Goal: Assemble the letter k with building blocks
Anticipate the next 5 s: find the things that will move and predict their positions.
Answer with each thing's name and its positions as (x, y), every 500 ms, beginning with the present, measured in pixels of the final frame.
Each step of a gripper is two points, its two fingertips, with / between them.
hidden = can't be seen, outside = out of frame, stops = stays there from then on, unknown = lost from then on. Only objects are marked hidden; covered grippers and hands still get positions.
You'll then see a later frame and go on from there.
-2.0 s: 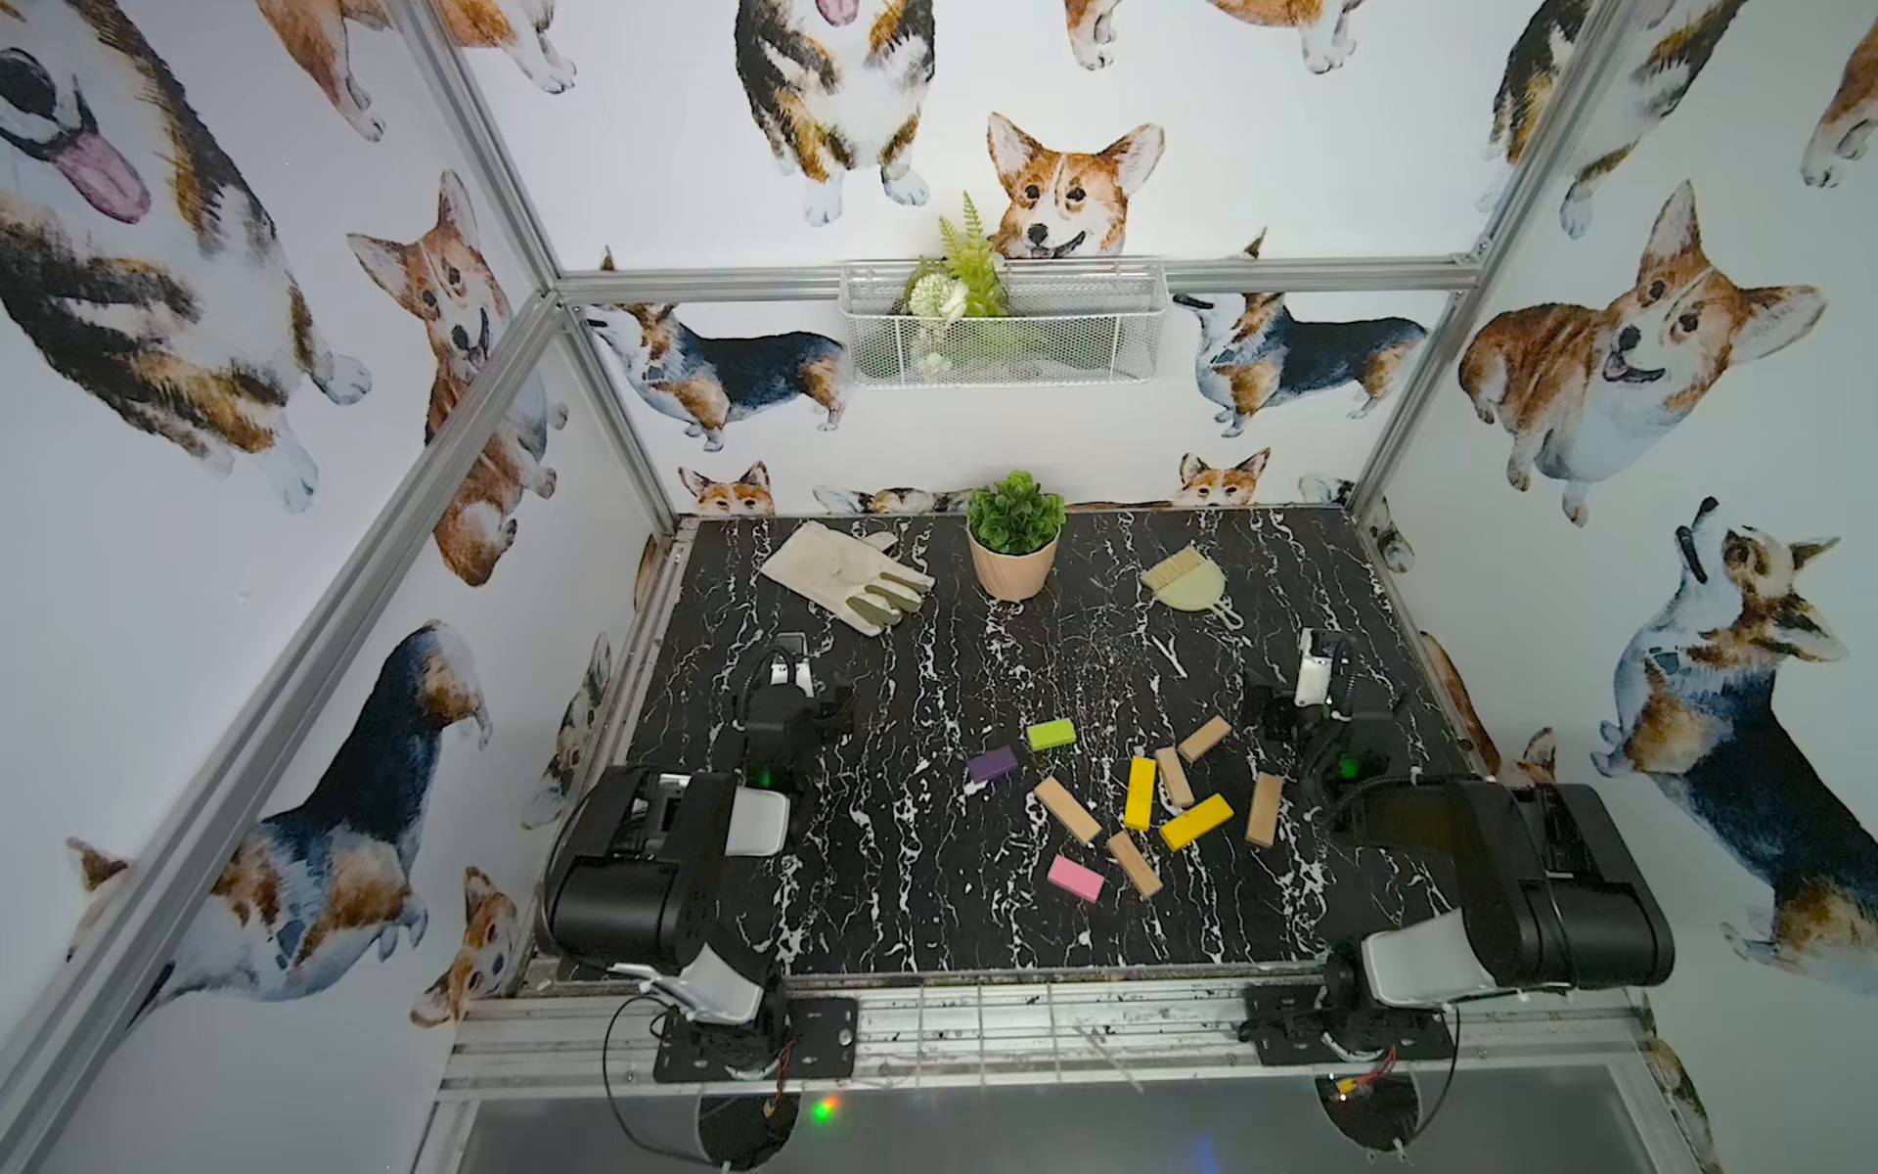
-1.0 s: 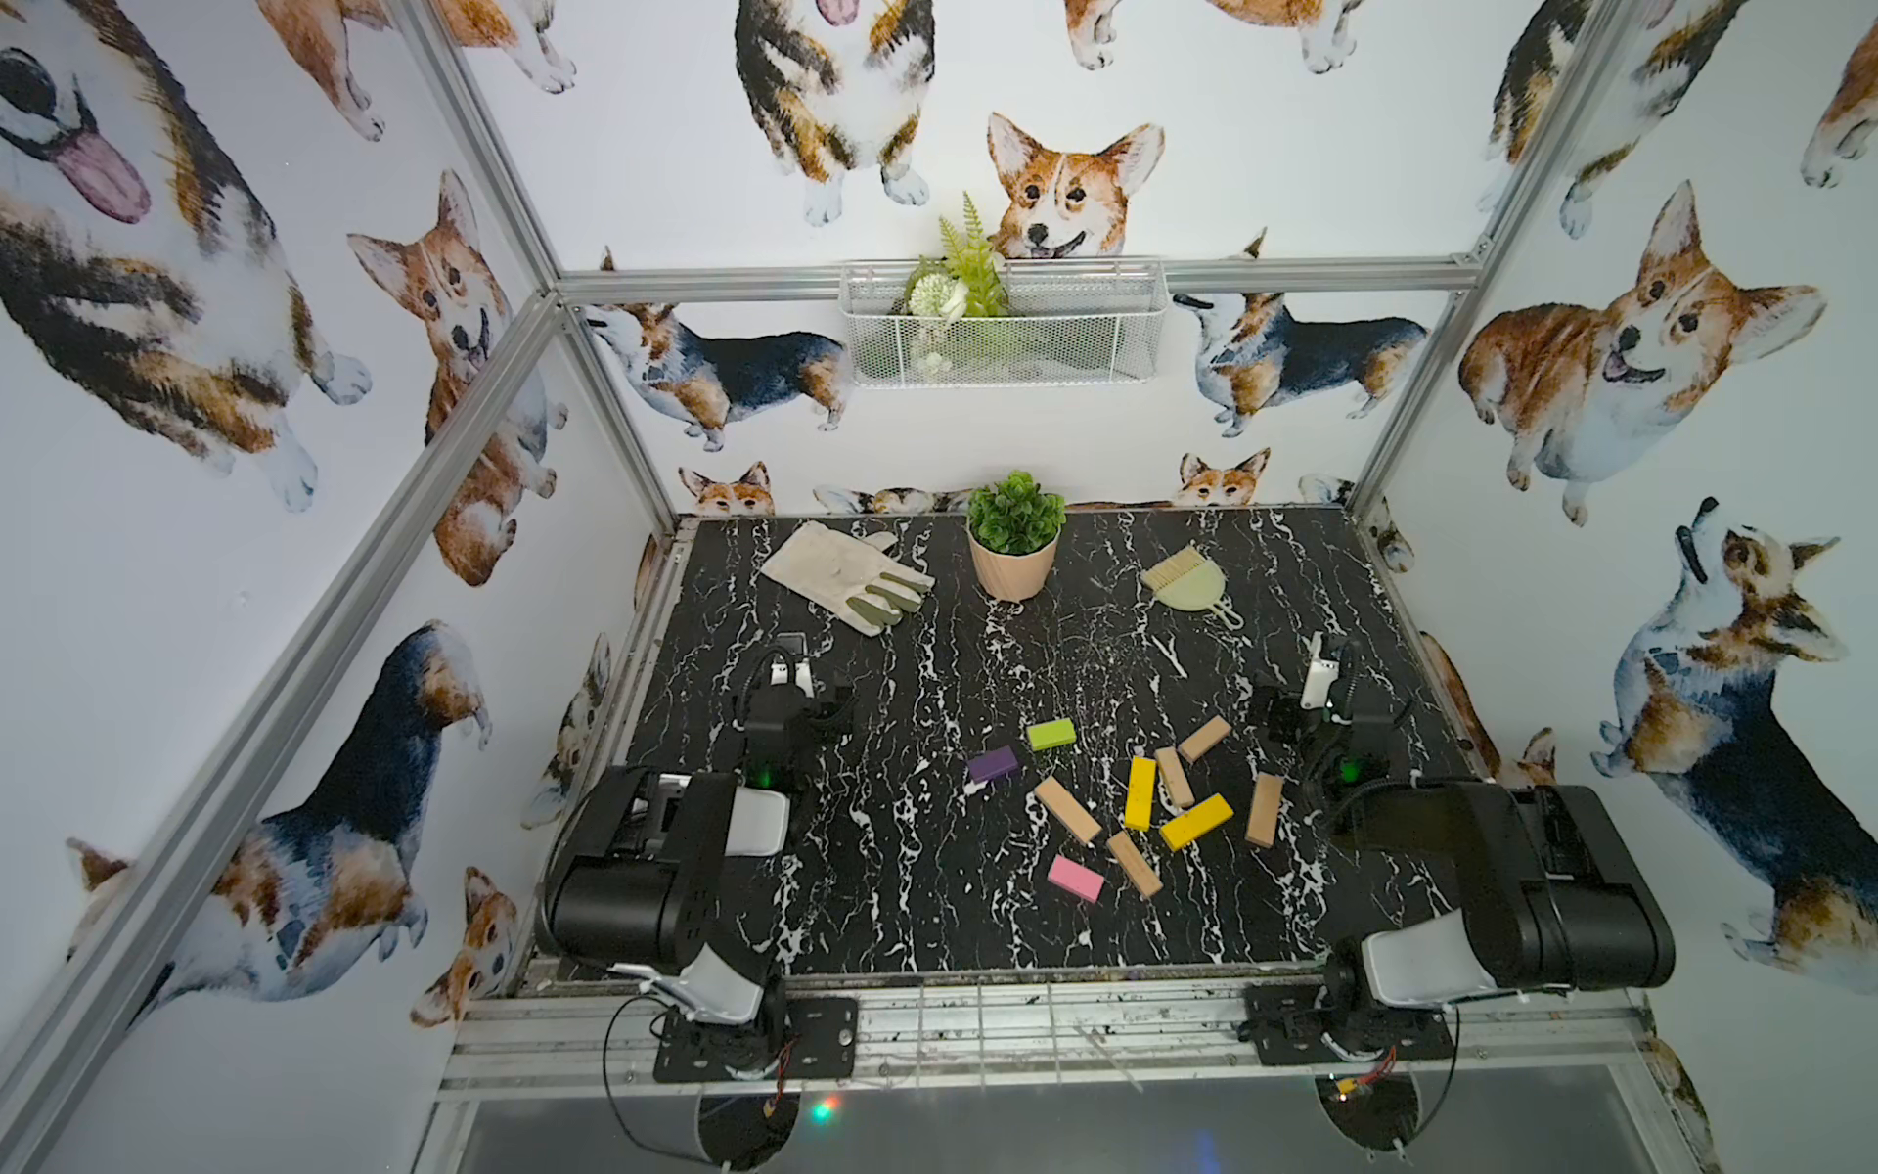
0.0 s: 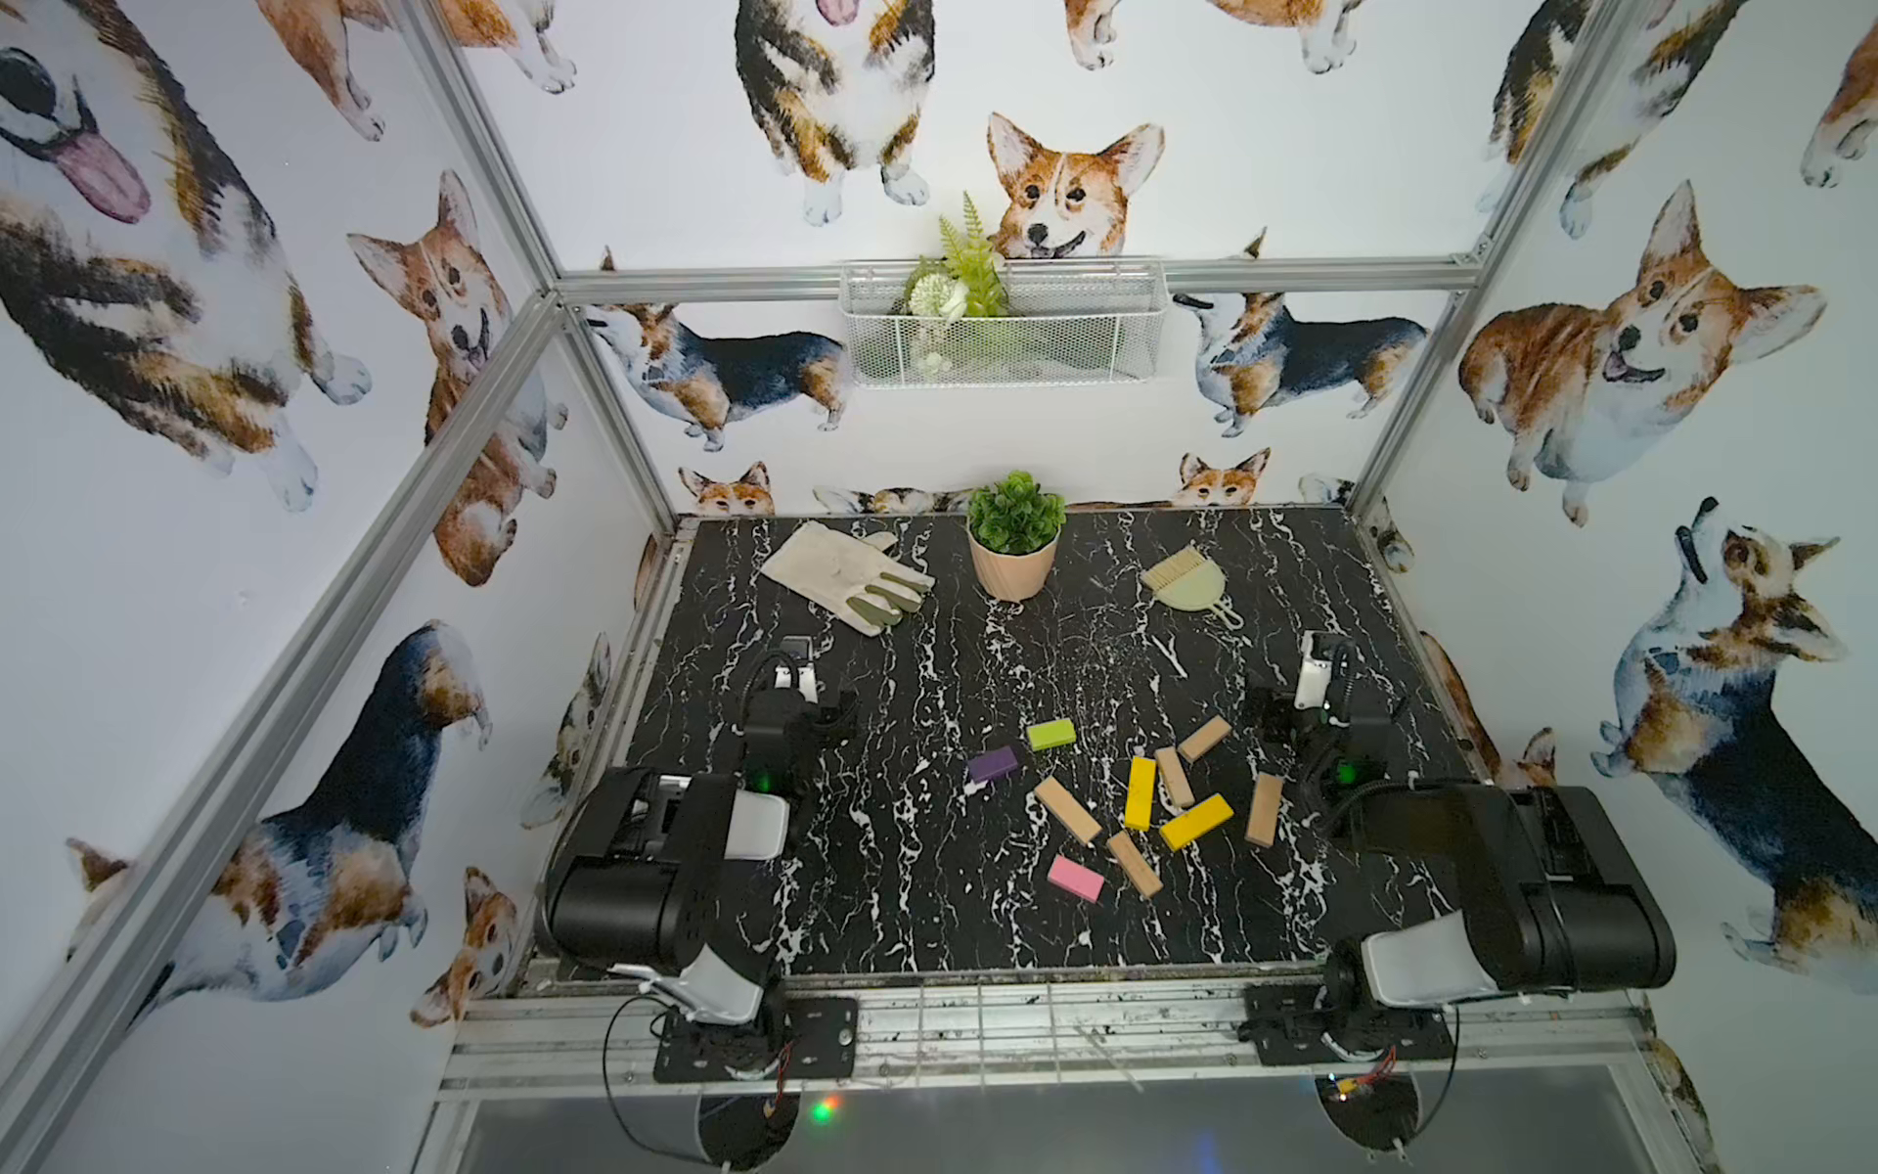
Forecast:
green block: (1051, 734) (1051, 734) (1051, 734) (1051, 734) (1051, 734) (1051, 734) (1051, 734) (1051, 734) (1048, 734) (1044, 734) (1026, 704)
left gripper: (780, 660)/(810, 660) (789, 663)/(819, 663) (789, 663)/(819, 663) (769, 655)/(798, 655) (755, 612)/(799, 610) (788, 621)/(835, 610) (802, 671)/(849, 659) stops
right gripper: (1294, 657)/(1326, 660) (1291, 655)/(1323, 657) (1291, 655)/(1323, 657) (1294, 655)/(1326, 657) (1278, 629)/(1314, 628) (1155, 649)/(1164, 610) (1093, 715)/(1132, 694) (1053, 743)/(1091, 720) (1039, 743)/(1071, 725) (1032, 737)/(1059, 726) (1014, 699)/(1040, 701)

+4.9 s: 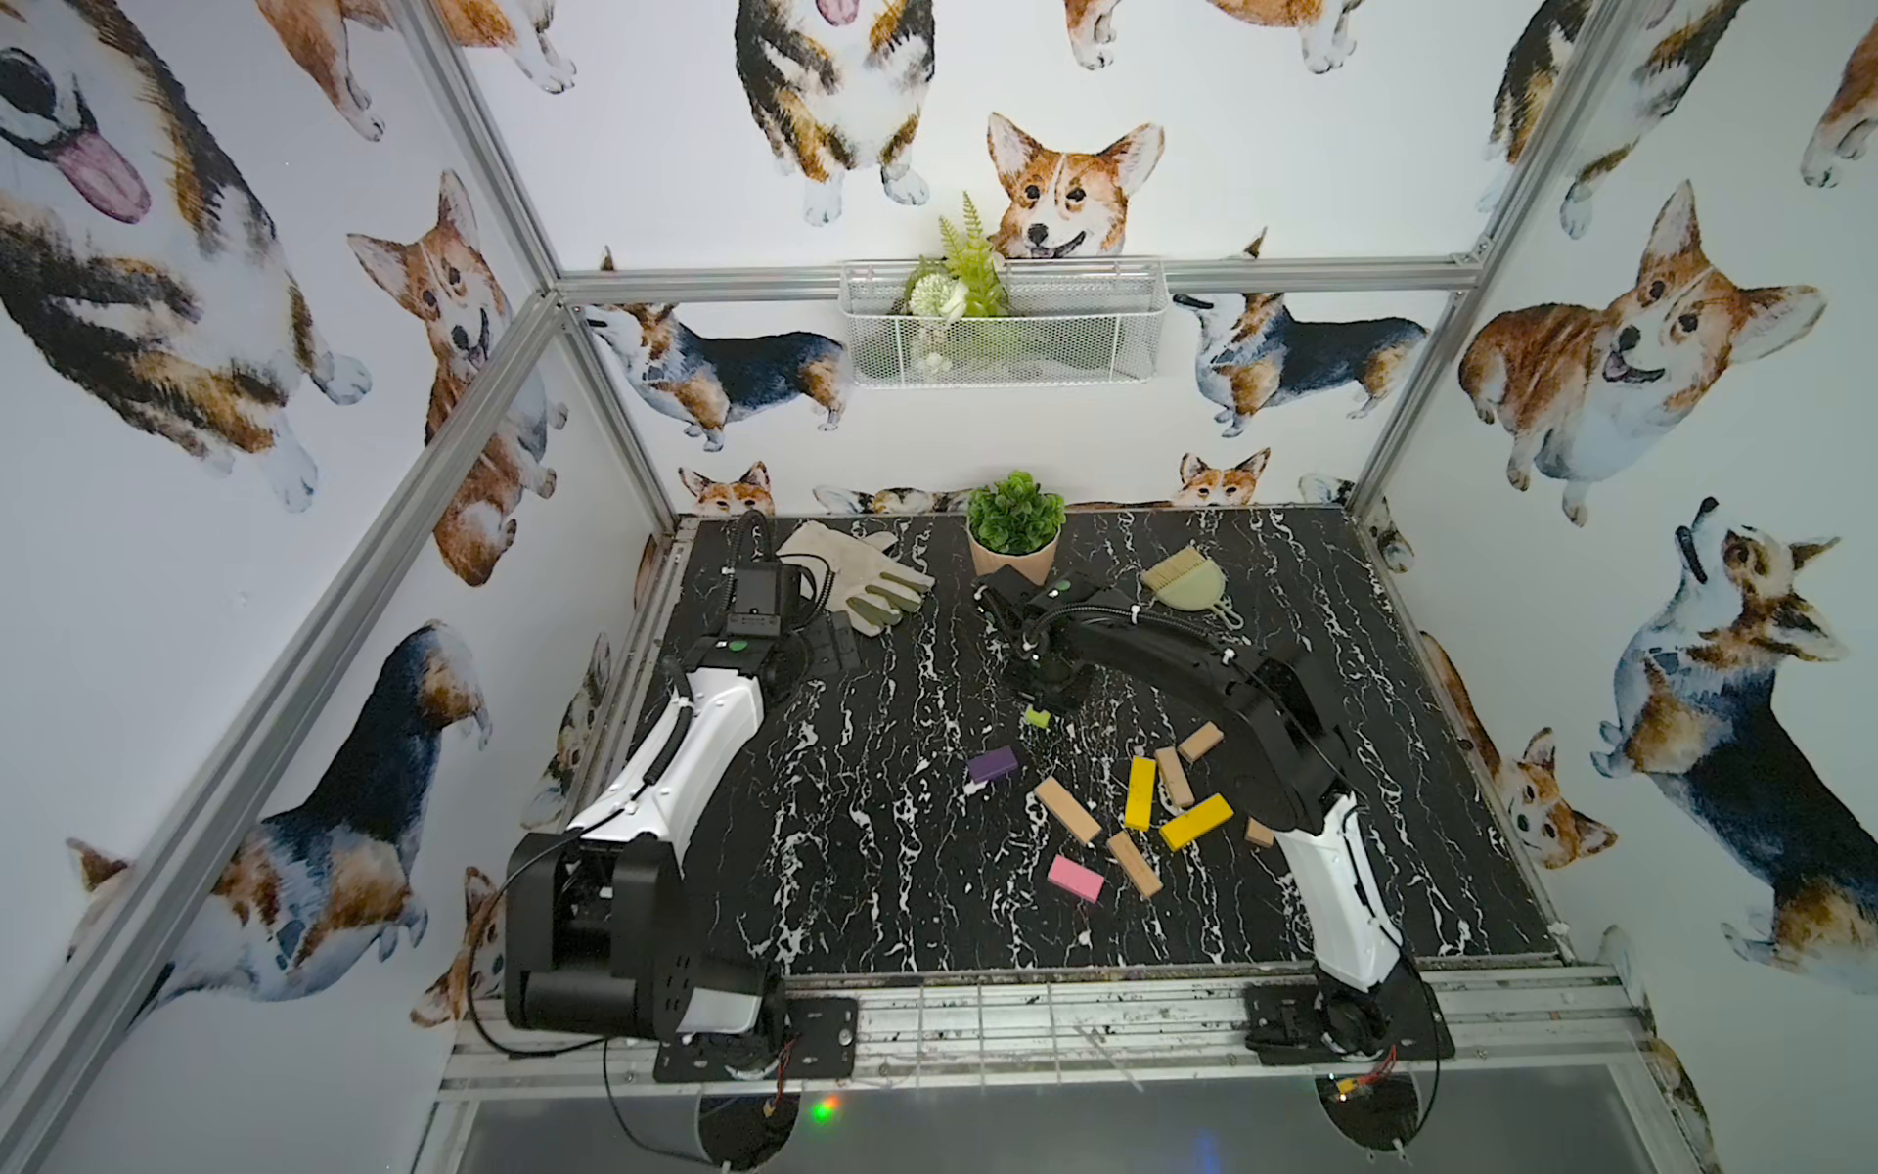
green block: (1039, 707) (974, 690) (980, 707) (980, 704) (980, 704) hidden hidden hidden hidden hidden hidden
left gripper: (807, 678)/(857, 666) (807, 678)/(857, 666) (813, 678)/(860, 666) (822, 682)/(869, 671) (834, 691)/(883, 682) (935, 735)/(976, 738) (964, 757)/(1000, 773) (968, 765)/(1001, 778) (977, 781)/(1009, 792) (980, 781)/(1007, 790) (968, 750)/(995, 757)
right gripper: (1027, 701)/(1053, 704) (959, 687)/(989, 687) (965, 704)/(995, 704) (960, 690)/(998, 690) (955, 658)/(1000, 658) (1158, 656)/(1177, 621) (1207, 669)/(1223, 628) (1206, 674)/(1224, 636) stops

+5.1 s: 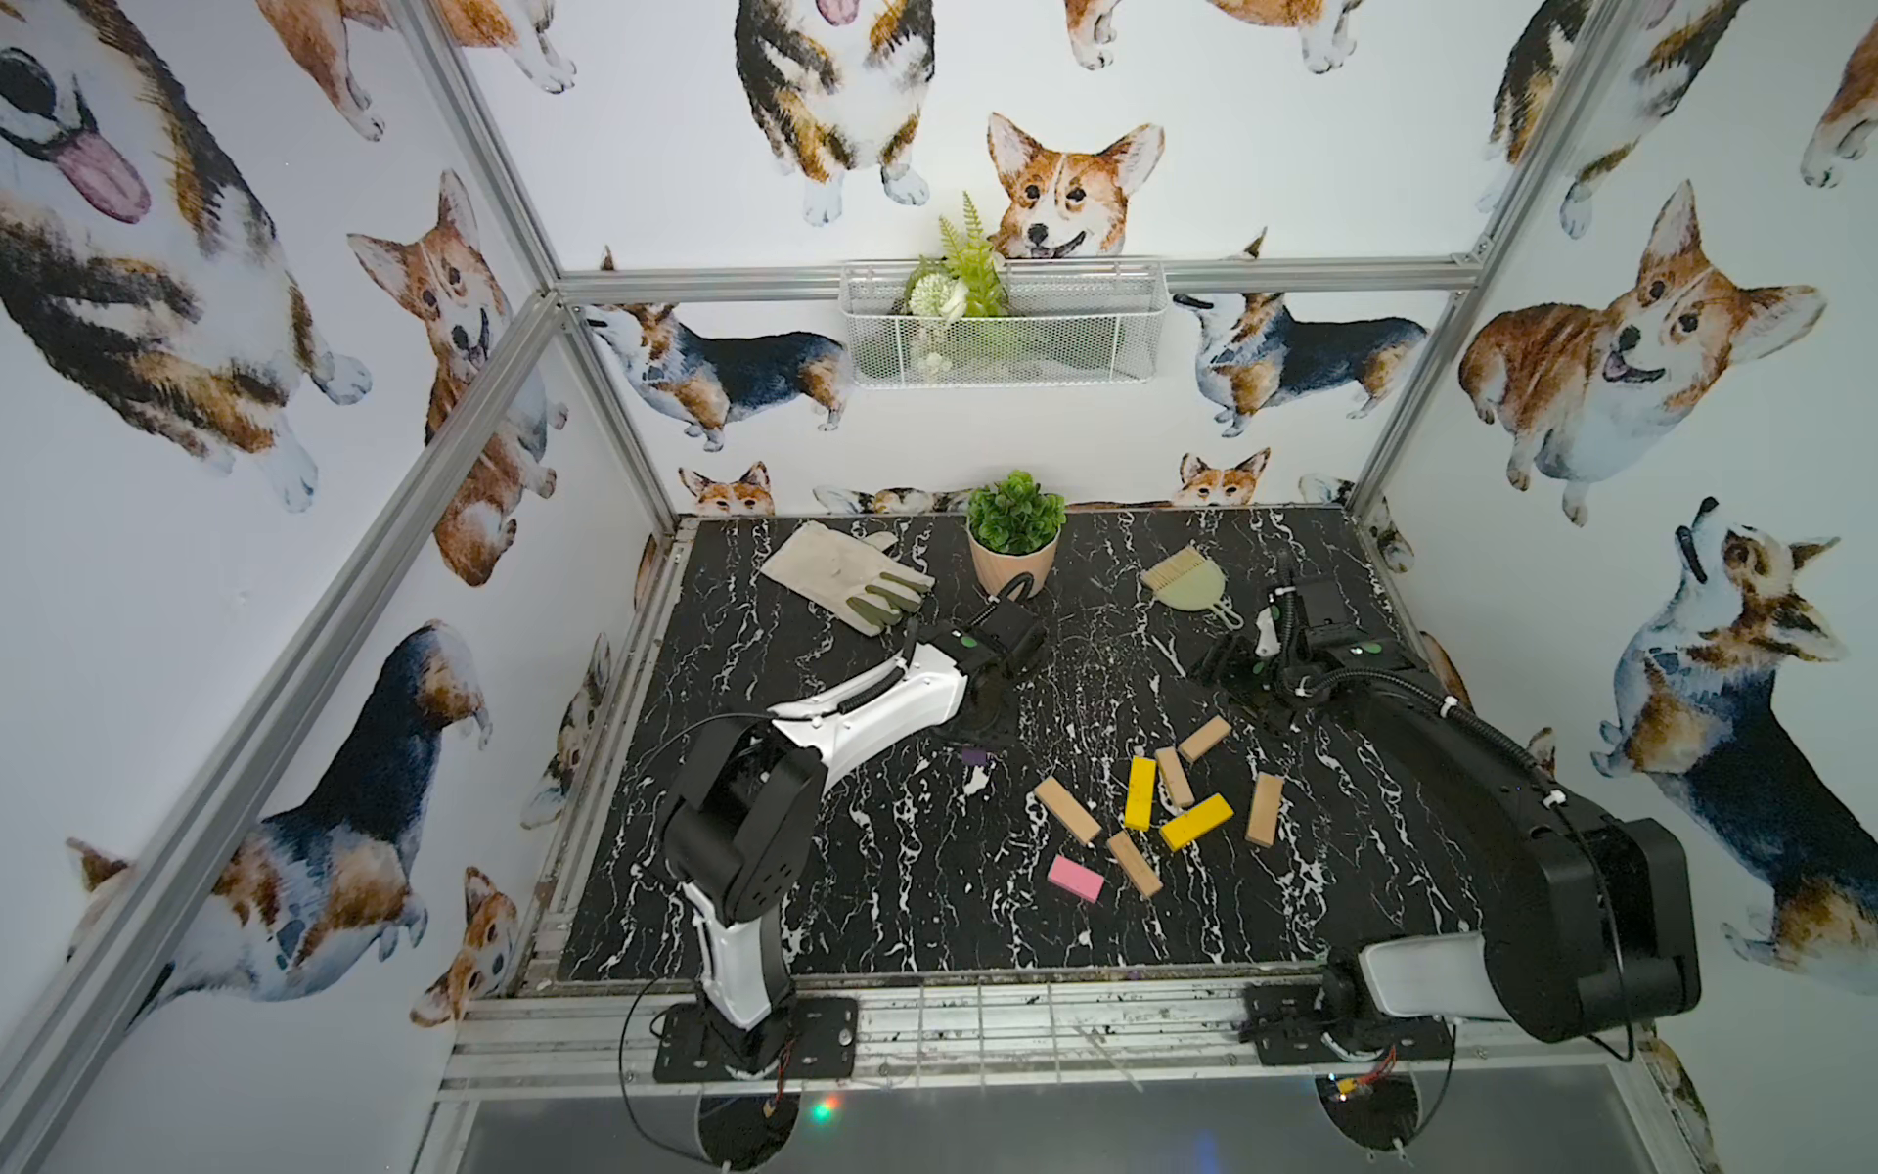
pink block: (1077, 878) (1077, 878) (1077, 878) (1077, 878) (1077, 878) (1077, 878) (1077, 878) (1077, 878) (1075, 878) (1034, 784) (991, 779)
left gripper: (965, 743)/(992, 748) (968, 740)/(995, 745) (968, 737)/(997, 743) (966, 737)/(1000, 743) (959, 717)/(999, 722) (894, 700)/(940, 701) (773, 701)/(823, 692) (767, 716)/(817, 702) stops
right gripper: (1200, 681)/(1218, 643) (1194, 687)/(1215, 649) (1192, 687)/(1212, 649) (1191, 687)/(1212, 649) (1139, 717)/(1158, 680) (1086, 782)/(1109, 750) (1058, 870)/(1092, 845) (1064, 888)/(1092, 860) (1065, 888)/(1085, 863) (1021, 788)/(1045, 774) (977, 775)/(1005, 772)

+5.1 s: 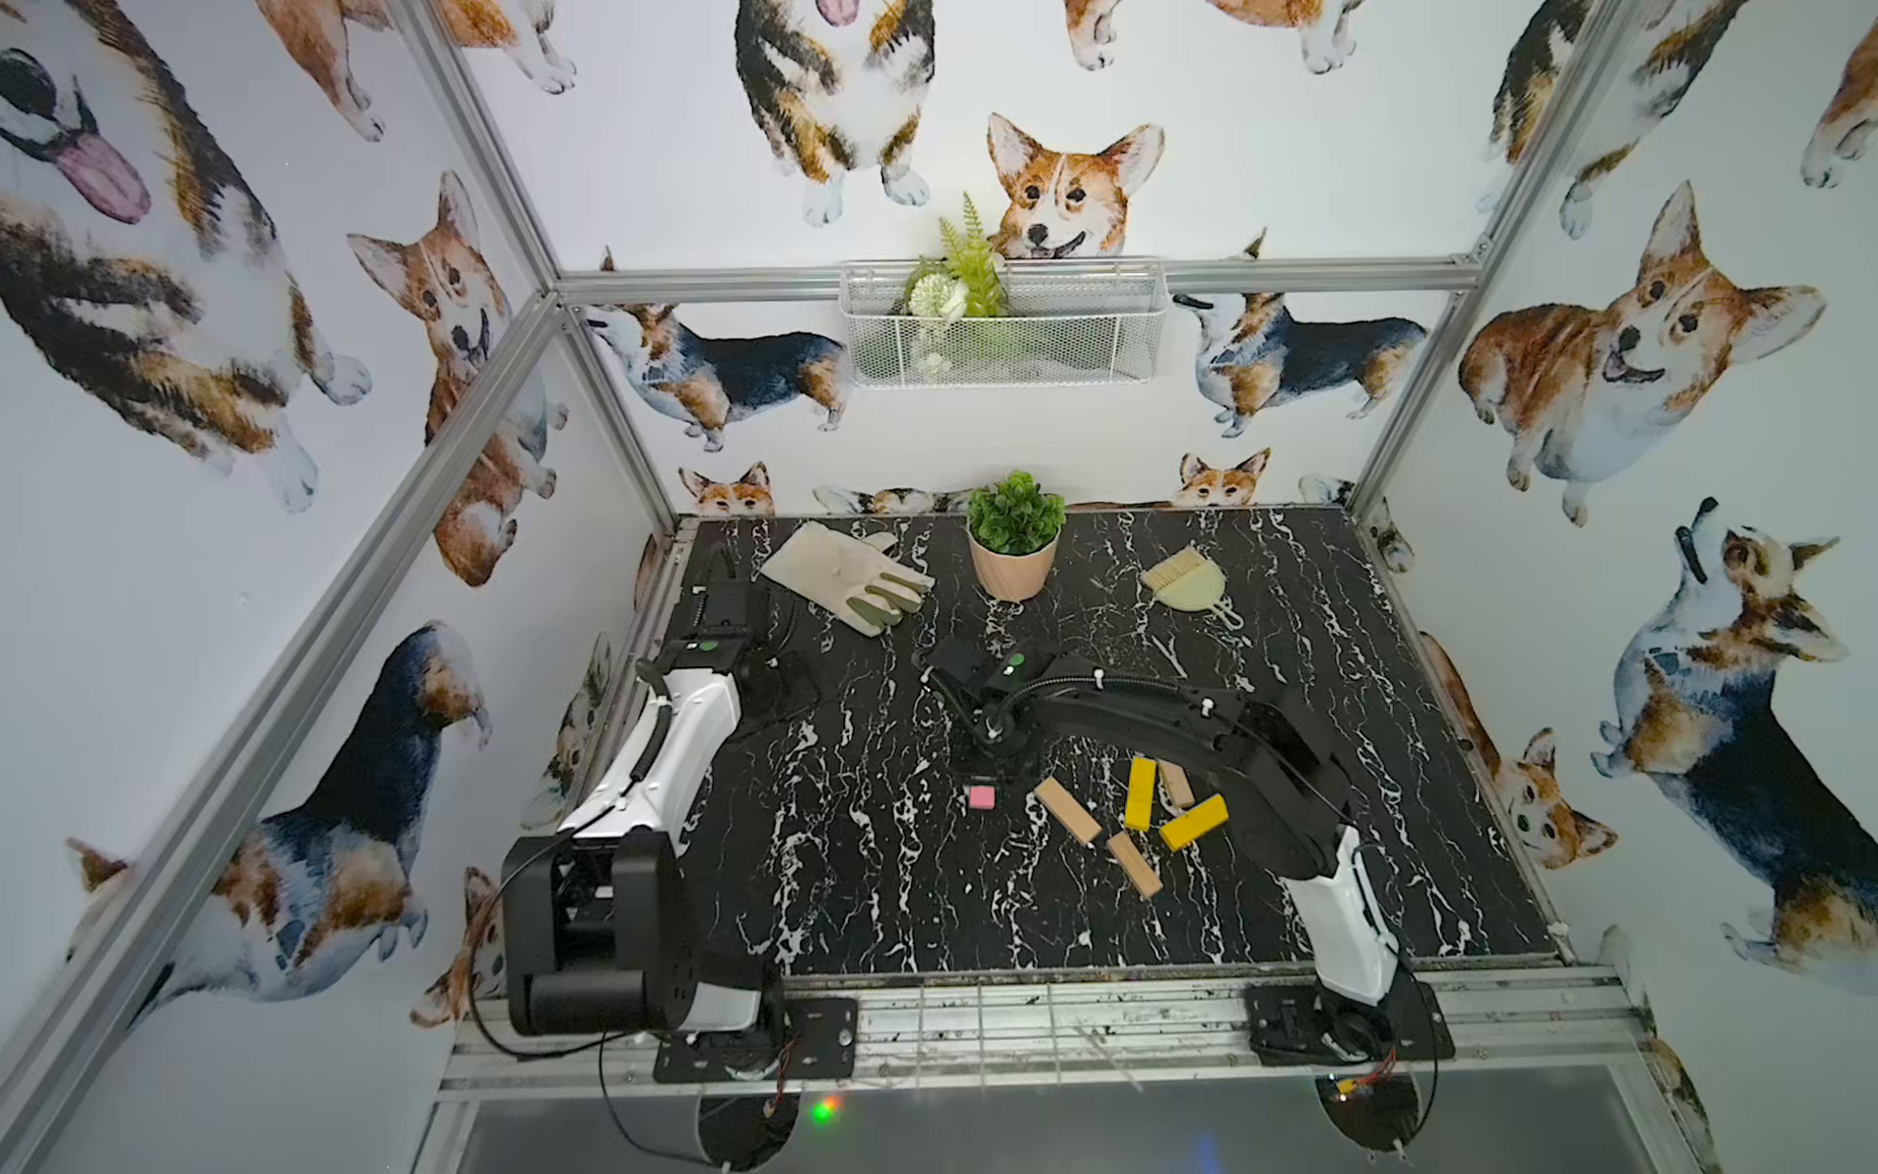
left gripper: (766, 722)/(816, 707) (766, 722)/(816, 707) (766, 722)/(816, 707) (766, 722)/(816, 707) (766, 722)/(816, 707) (766, 722)/(816, 707) (767, 722)/(817, 707) (800, 724)/(849, 712) (940, 735)/(988, 738) (1095, 754)/(1136, 769) (1127, 790)/(1167, 807)
right gripper: (968, 778)/(998, 778) (959, 792)/(989, 792) (962, 790)/(992, 790) (965, 788)/(995, 788) (966, 786)/(996, 786) (968, 784)/(998, 784) (967, 781)/(999, 781) (1002, 762)/(1040, 758) (1197, 714)/(1220, 686) (1312, 722)/(1335, 696) (1314, 737)/(1338, 710)

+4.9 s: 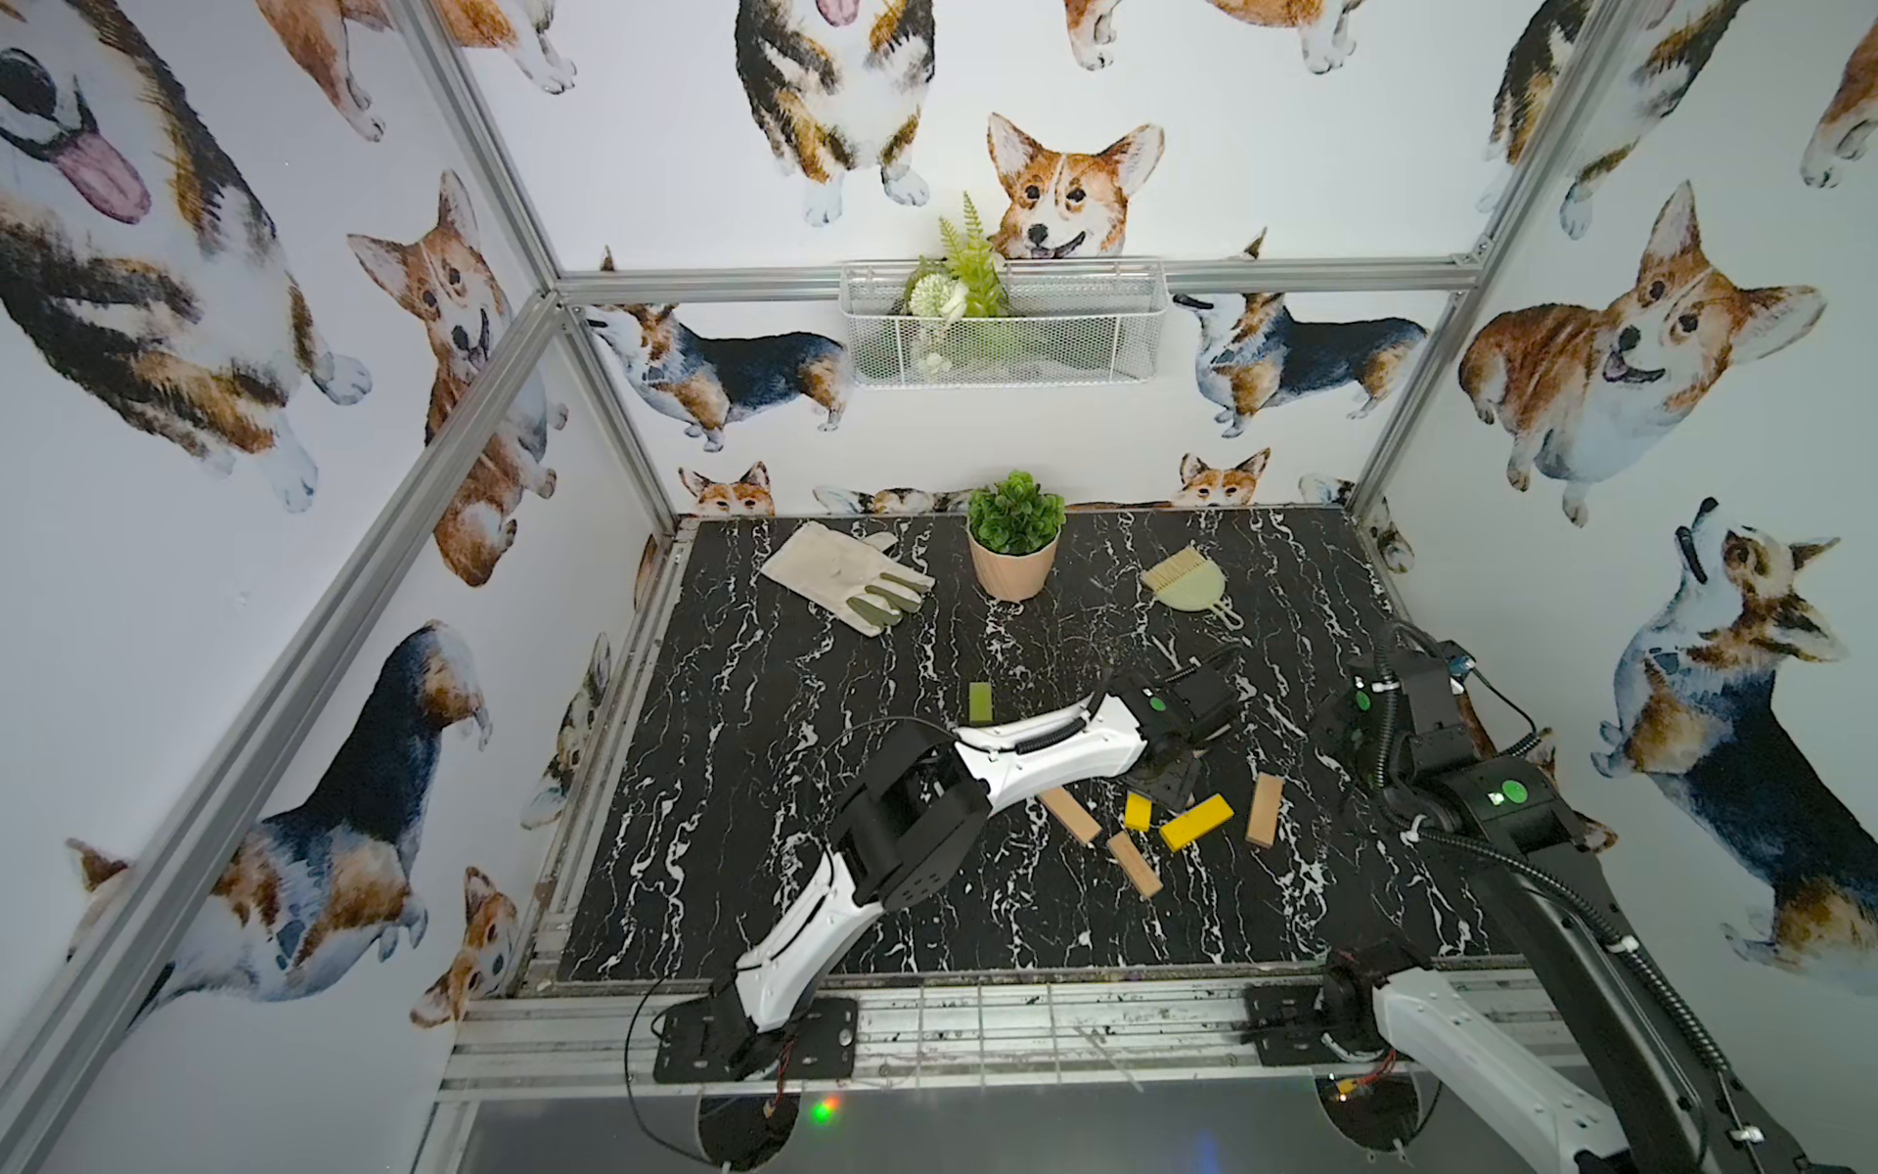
yellow block: (1138, 792) (1138, 792) (1141, 792) (1133, 784) (1091, 713) (1053, 710) (1033, 716) stops
left gripper: (1127, 790)/(1168, 807) (1127, 792)/(1162, 810) (1129, 789)/(1159, 801) (1121, 778)/(1150, 793) (1080, 703)/(1106, 718) (1043, 698)/(1068, 717) (1024, 704)/(1048, 725) (1018, 707)/(1042, 728) stops

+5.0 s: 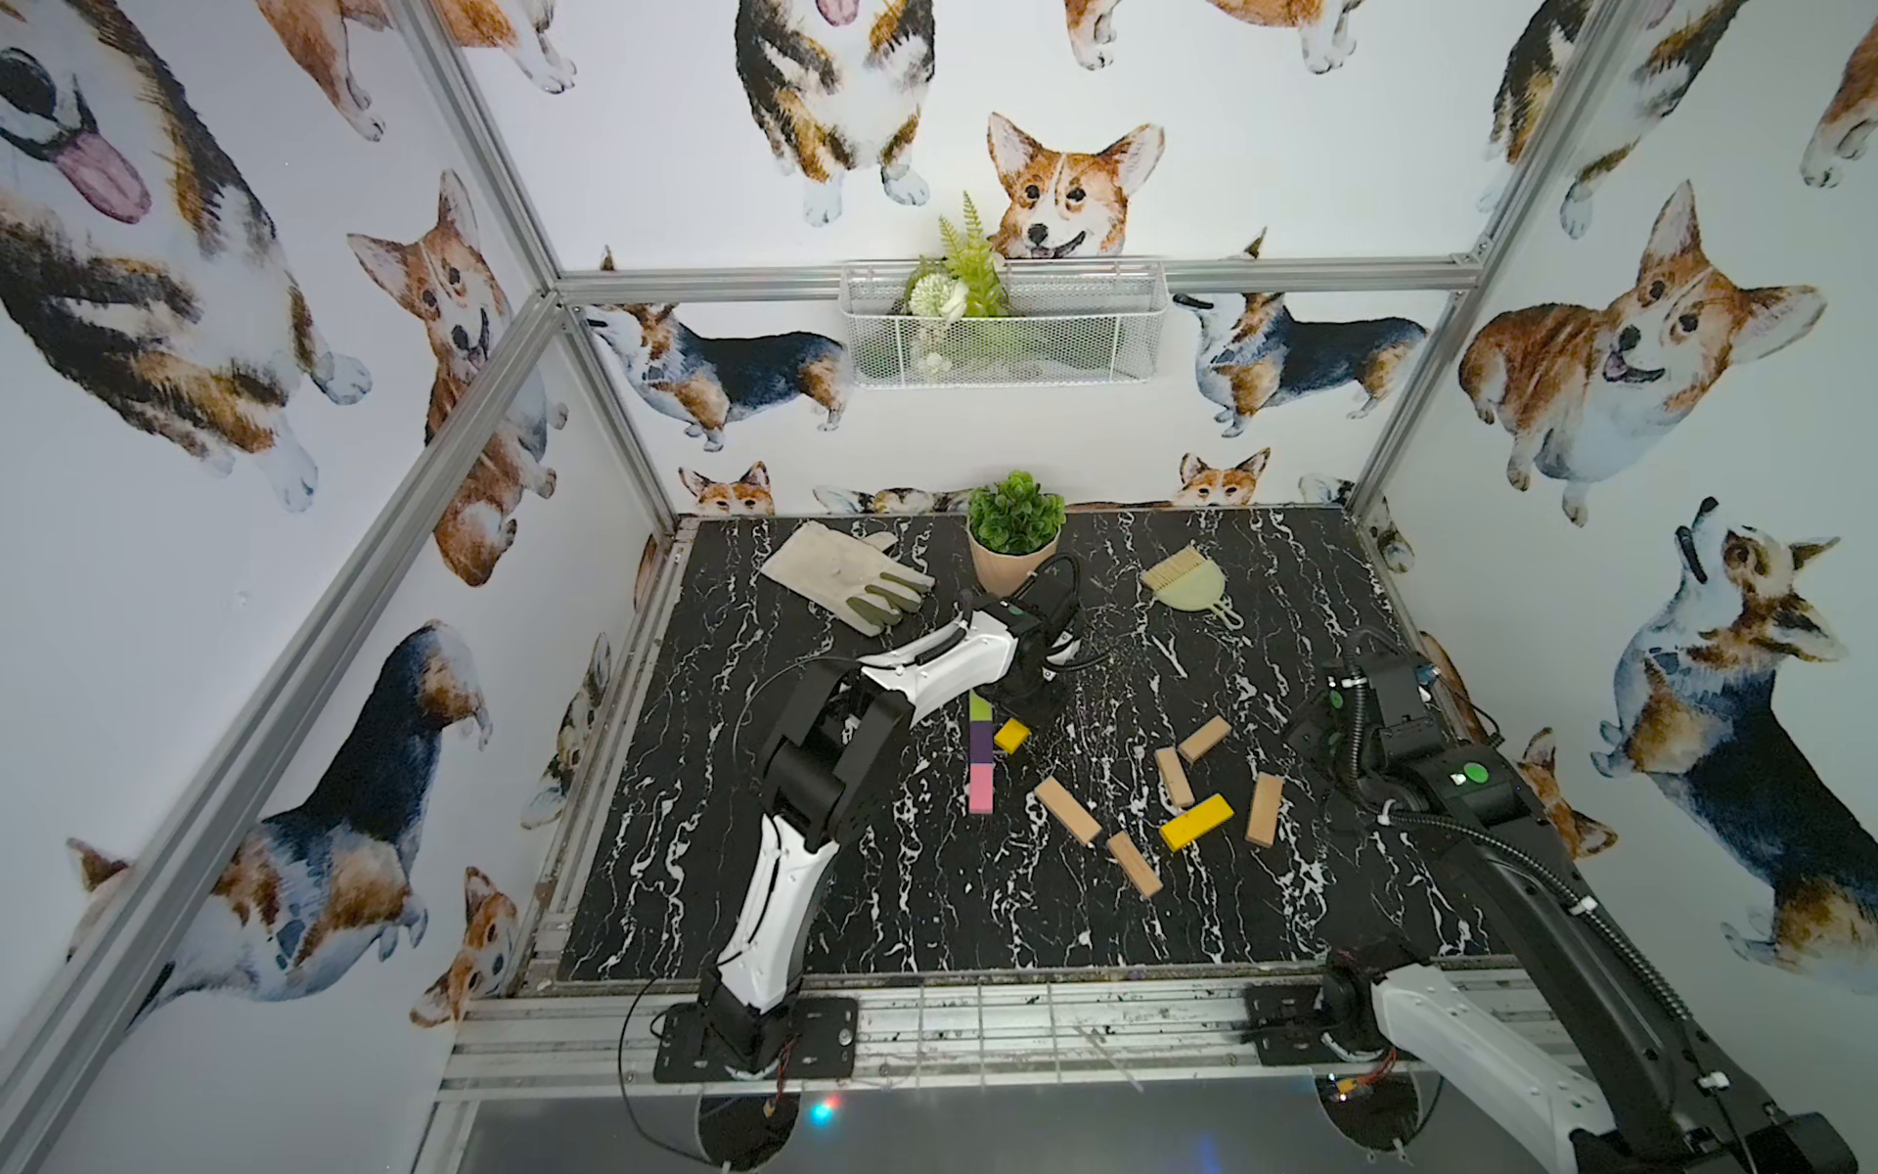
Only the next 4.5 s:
plain wooden block: (1068, 810) (1068, 810) (1068, 810) (1068, 810) (1065, 805) (1056, 792) (1036, 784) stops
left gripper: (1009, 707)/(1042, 731) (968, 643)/(1012, 649) (839, 696)/(886, 681) stops
right gripper: (1288, 737)/(1312, 710) (1197, 731)/(1212, 684) (1059, 822)/(1094, 795) (1056, 828)/(1086, 801) (1055, 820)/(1079, 796) (1048, 804)/(1068, 784) (1027, 795)/(1048, 775) (1021, 798)/(1045, 775) (1026, 787)/(1055, 764) (1031, 776)/(1065, 752)

